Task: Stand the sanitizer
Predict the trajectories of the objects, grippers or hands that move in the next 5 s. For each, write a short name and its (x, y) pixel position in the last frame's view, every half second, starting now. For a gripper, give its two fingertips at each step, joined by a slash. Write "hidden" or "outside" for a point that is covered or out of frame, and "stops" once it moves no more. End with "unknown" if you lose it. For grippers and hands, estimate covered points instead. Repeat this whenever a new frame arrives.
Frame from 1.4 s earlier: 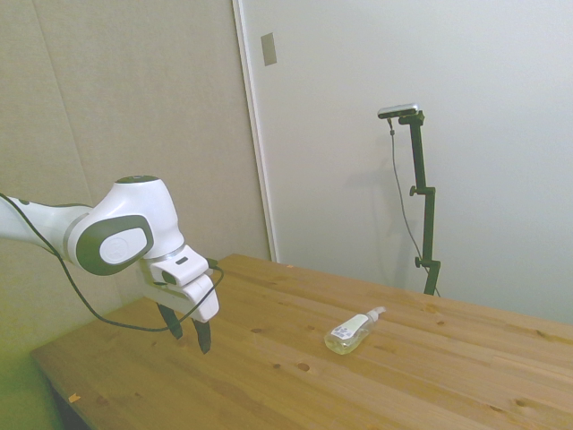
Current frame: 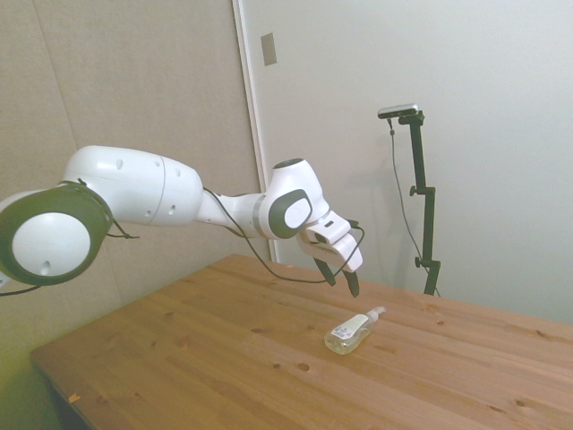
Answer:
clear sanitizer pump bottle: (352, 332) (352, 332) (352, 332) (352, 332) (352, 332) (345, 322) (338, 311) (332, 303) (327, 304) (322, 304) (318, 305)
gripper: (355, 293)/(335, 282) (382, 311)/(361, 299) (386, 322)/(366, 309) (391, 325)/(372, 312) (386, 323)/(376, 316) (381, 317)/(377, 315) (369, 284)/(367, 282) (349, 268)/(347, 267) (338, 265)/(337, 264) (329, 272)/(328, 270) (324, 273)/(322, 271)

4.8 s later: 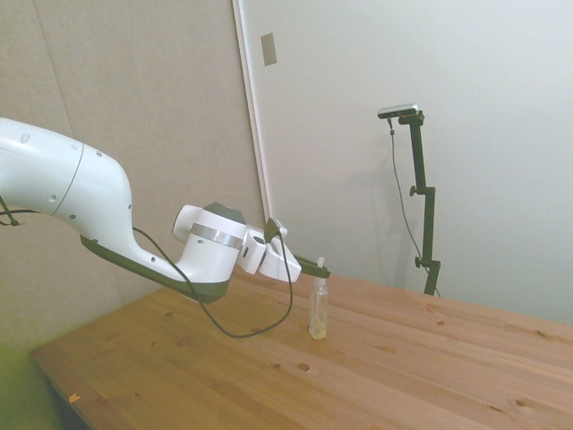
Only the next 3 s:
clear sanitizer pump bottle: (319, 305) (316, 305) (314, 306) (313, 306) (310, 306) stops
gripper: (325, 273)/(324, 271) (322, 275)/(318, 270) (318, 282)/(310, 272) (321, 283)/(310, 272) (312, 287)/(300, 276) (298, 295)/(286, 284) (275, 308)/(259, 297)

